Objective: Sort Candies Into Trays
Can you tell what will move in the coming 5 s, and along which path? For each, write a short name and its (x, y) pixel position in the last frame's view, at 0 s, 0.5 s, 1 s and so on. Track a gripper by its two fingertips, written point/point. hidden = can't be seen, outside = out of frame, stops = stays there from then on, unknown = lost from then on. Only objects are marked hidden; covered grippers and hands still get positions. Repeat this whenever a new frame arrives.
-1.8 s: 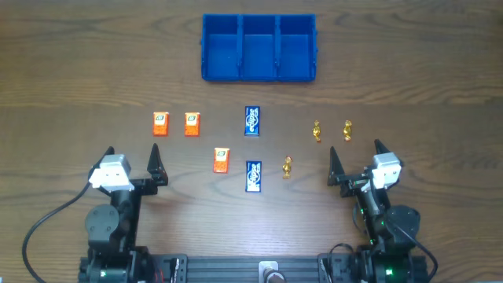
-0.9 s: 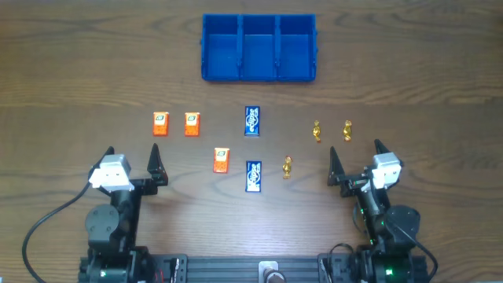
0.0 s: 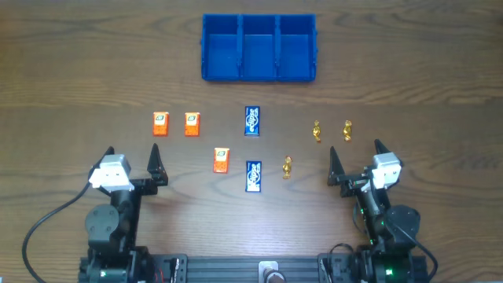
orange Tic Tac box: (160, 123) (160, 123) (160, 123) hidden hidden (191, 35) (205, 46) (219, 56) (227, 63) stops
left gripper: (111, 147)/(155, 144) (112, 152)/(157, 149) (137, 123)/(177, 123) (145, 124)/(172, 124) (158, 106)/(174, 106) (180, 39)/(198, 41) (178, 71)/(203, 74) (176, 103)/(208, 106) (182, 109)/(215, 111) (199, 74)/(223, 76) (212, 47)/(232, 48)

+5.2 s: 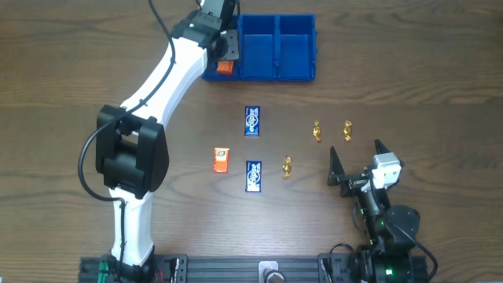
orange Tic Tac box: (221, 160) hidden hidden hidden hidden hidden hidden (222, 62) stops
left gripper: (209, 49)/(234, 50) (203, 127)/(238, 129) (203, 159)/(239, 161) (206, 135)/(237, 137) (208, 95)/(233, 97) (211, 55)/(229, 57) (196, 41)/(228, 43) (139, 71)/(187, 71) (88, 138)/(137, 132) (100, 146)/(146, 140) (105, 149)/(149, 143)
right gripper: (332, 146)/(376, 140) (332, 146)/(376, 140) (332, 146)/(376, 140) (332, 146)/(376, 140) (332, 146)/(376, 140) (332, 146)/(376, 140) (332, 146)/(376, 140) (332, 146)/(377, 140) (333, 146)/(377, 140) (334, 146)/(378, 140) (330, 136)/(375, 128)

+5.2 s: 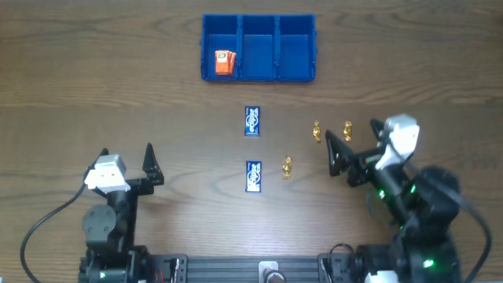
blue Eclipse mint tin: (253, 176) (253, 176) (253, 176) (253, 176) (253, 175) hidden hidden hidden (259, 56) stops
right gripper: (327, 130)/(373, 119) (255, 145)/(292, 130) (233, 176)/(272, 175) (242, 175)/(264, 175) (244, 174)/(262, 174) (247, 85)/(264, 84) (250, 42)/(267, 40) (246, 46)/(271, 44) (233, 61)/(274, 60) (231, 111)/(270, 110) (238, 119)/(266, 119)

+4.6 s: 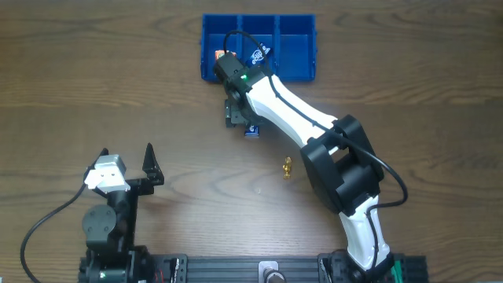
blue Eclipse mint tin: (252, 121) (252, 121) (253, 123) hidden hidden (266, 58) stops
right gripper: (233, 116)/(270, 116) (239, 120)/(265, 119) (244, 122)/(261, 121) (249, 79)/(266, 78) (251, 45)/(272, 43) (244, 54)/(282, 52) (256, 101)/(293, 99) (268, 147)/(304, 146) (275, 160)/(300, 160) (281, 165)/(292, 165) (283, 160)/(291, 160)

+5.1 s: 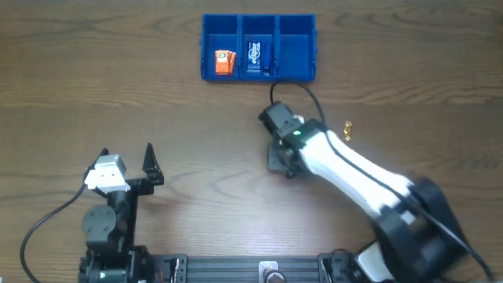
gold-wrapped candy: hidden hidden (317, 131) (317, 131) hidden hidden hidden hidden (288, 74) stops
right gripper: (283, 159)/(292, 159) (286, 87)/(295, 86) (290, 45)/(304, 44) (300, 63)/(327, 63) (308, 128)/(332, 129) (313, 130)/(322, 130) (313, 130)/(321, 130) (311, 56)/(320, 56) (297, 37)/(315, 37) (302, 67)/(326, 68) (324, 106)/(347, 107)

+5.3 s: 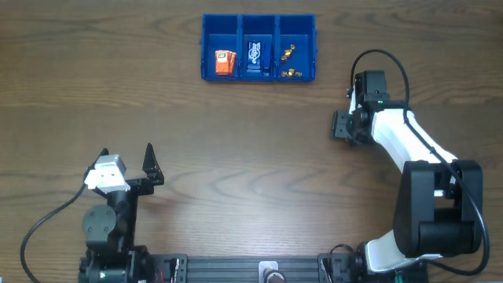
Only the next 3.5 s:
right gripper: (337, 129)/(360, 130) (342, 129)/(350, 130) (330, 107)/(339, 107) (310, 39)/(322, 39) (326, 83)/(353, 83) (342, 127)/(383, 127) (345, 144)/(391, 143) (343, 143)/(388, 141)

